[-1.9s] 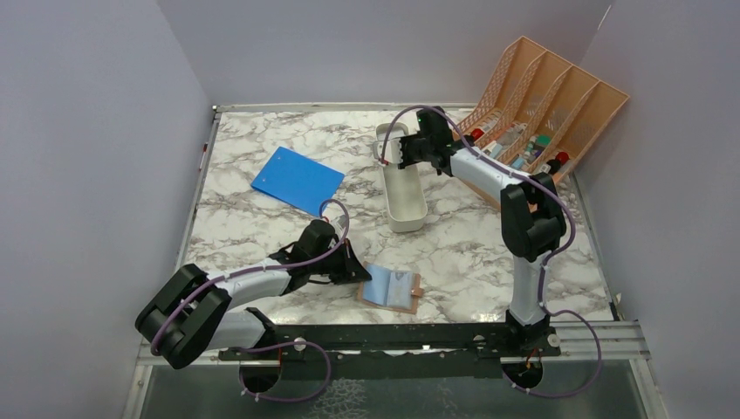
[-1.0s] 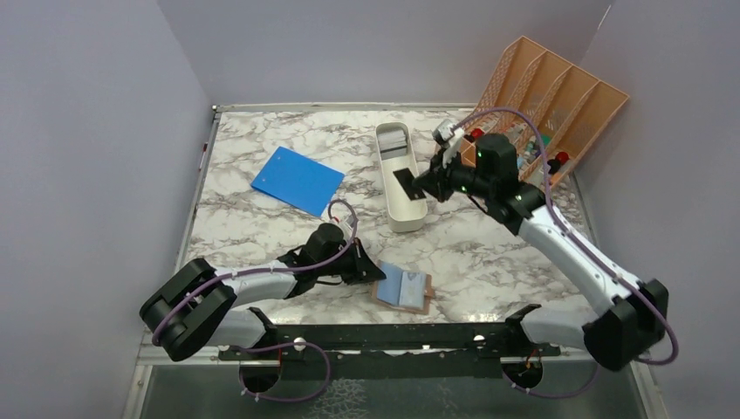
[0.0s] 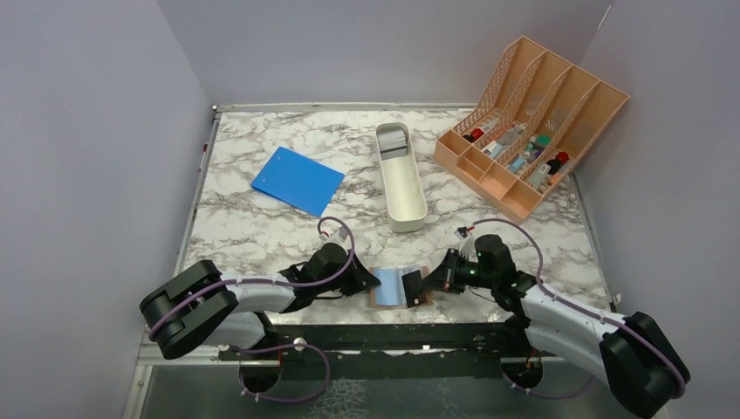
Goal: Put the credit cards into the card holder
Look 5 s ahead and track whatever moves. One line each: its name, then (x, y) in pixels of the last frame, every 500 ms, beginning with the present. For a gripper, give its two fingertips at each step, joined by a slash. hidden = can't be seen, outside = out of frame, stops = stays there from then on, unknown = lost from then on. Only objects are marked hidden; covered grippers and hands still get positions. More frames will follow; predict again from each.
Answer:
black credit card: (414, 288) (412, 287) (410, 287) (408, 289) (409, 291) (409, 292) (407, 291) (407, 291) (405, 291) stops
robot's right gripper: (420, 283)/(420, 283) (420, 278)/(420, 278) (415, 285)/(415, 285) (415, 286)/(415, 286) (415, 287)/(415, 287) (416, 289)/(416, 289) (414, 287)/(414, 287) (414, 287)/(414, 287) (410, 287)/(410, 287) (401, 286)/(406, 288) (406, 283)/(413, 285)

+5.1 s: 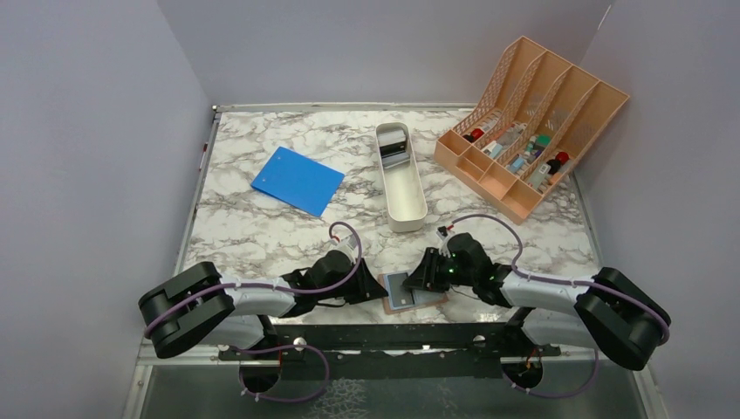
brown card holder with blue sleeves: (413, 291) (413, 291) (413, 291) (415, 291) (417, 289) (420, 288) (424, 287) stops
black credit card: (399, 291) (399, 291) (401, 289) (402, 288) (404, 287) (409, 286) (413, 286) stops
robot's left gripper: (384, 294)/(387, 293) (383, 295)/(388, 293) (384, 294)/(391, 292) (385, 292)/(394, 289) (395, 290)/(398, 290) (404, 289)/(405, 289) (410, 288)/(411, 288) stops
robot's right gripper: (404, 283)/(410, 284) (406, 283)/(412, 284) (414, 273)/(419, 274) (420, 279)/(424, 279) stops

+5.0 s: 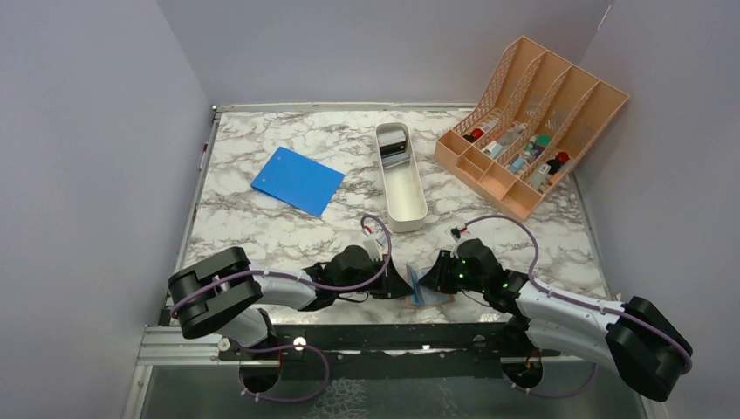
brown card holder with blue sleeves: (428, 287) (429, 288) (429, 287) (426, 284) (422, 280) (420, 279) (418, 279) (410, 279) (403, 279) (396, 277) (388, 275)
black credit card: (415, 286) hidden hidden hidden hidden hidden hidden hidden (409, 278) (403, 276) (395, 274)
robot's left gripper: (412, 290)/(413, 290) (413, 290)/(413, 290) (413, 291)/(415, 291) (413, 292)/(413, 292) (409, 285)/(409, 285) (405, 279)/(405, 279) (402, 282)/(402, 282) (382, 283)/(387, 282) (382, 276)/(382, 276) (374, 274)/(374, 274) (368, 271)/(368, 271)
robot's right gripper: (420, 282)/(423, 282) (419, 282)/(423, 282) (420, 283)/(424, 283) (421, 283)/(424, 283) (414, 269)/(423, 269) (408, 276)/(418, 276) (412, 273)/(421, 272) (414, 246)/(428, 242) (395, 192)/(410, 183) (399, 163)/(406, 149) (393, 173)/(395, 155)

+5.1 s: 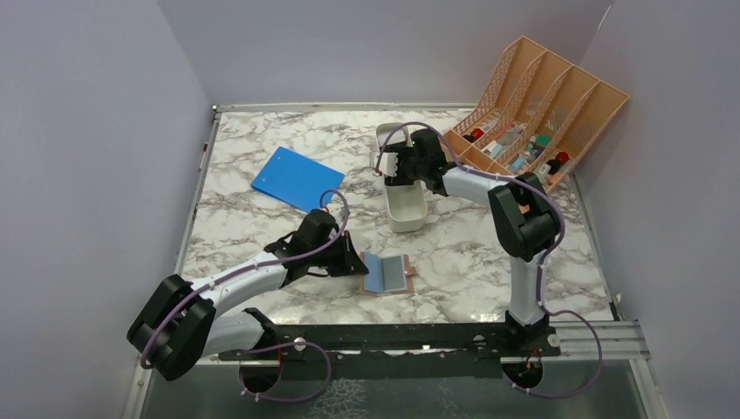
robot's right gripper: (393, 174)/(394, 156) (390, 160)/(391, 147) (391, 147)/(393, 134) (391, 144)/(392, 137) (394, 142)/(394, 137) (392, 151)/(393, 136) (390, 150)/(389, 132) (390, 157)/(389, 140) (390, 149)/(390, 138) (393, 145)/(393, 138) (394, 142)/(394, 137)

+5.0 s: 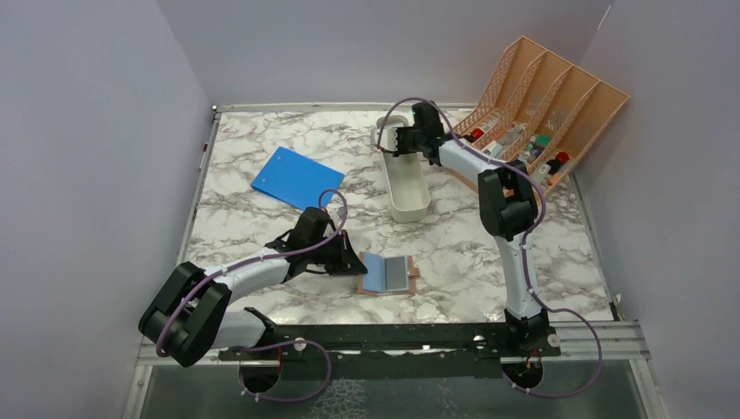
brown card holder with blue sleeves: (386, 274) (388, 273) (392, 275) (400, 280) (407, 284) stops
black credit card: (395, 273) (397, 272) (402, 274) (411, 279) (419, 282) hidden hidden hidden hidden hidden hidden
silver credit card with black stripe: hidden hidden (398, 172) (404, 219) (410, 262) (413, 283) stops
robot's left gripper: (366, 270)/(366, 270) (367, 269)/(367, 269) (370, 273)/(370, 273) (378, 276)/(378, 276) (384, 281)/(386, 280) (384, 285)/(385, 285) stops
robot's right gripper: (394, 142)/(394, 137) (397, 141)/(397, 141) (400, 138)/(400, 138) (409, 209)/(409, 209) (412, 267)/(412, 267) (415, 282)/(415, 282) (416, 278)/(416, 278) (414, 279)/(414, 279) stops

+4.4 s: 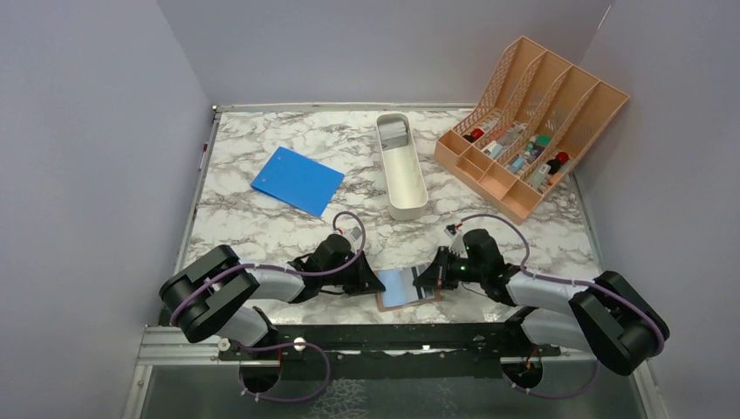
brown card holder with blue sleeves: (408, 286) (410, 285) (412, 285) (416, 283) (420, 281) (422, 281) (424, 280) stops
silver credit card with black stripe: (413, 284) (414, 283) (415, 283) (419, 281) stops
robot's left gripper: (383, 288)/(384, 288) (385, 289)/(386, 288) (386, 289)/(388, 289) (388, 288)/(390, 288) (387, 288)/(392, 286) (391, 283)/(398, 281) (397, 279)/(403, 278) (405, 277)/(406, 277) stops
robot's right gripper: (415, 283)/(415, 283) (412, 282)/(412, 282) (410, 282)/(412, 283) (416, 275)/(423, 277) (418, 274)/(427, 276) (418, 274)/(427, 275) (418, 274)/(427, 275) (417, 274)/(426, 275) (421, 273)/(433, 274) (425, 270)/(440, 272) (421, 272)/(434, 273)

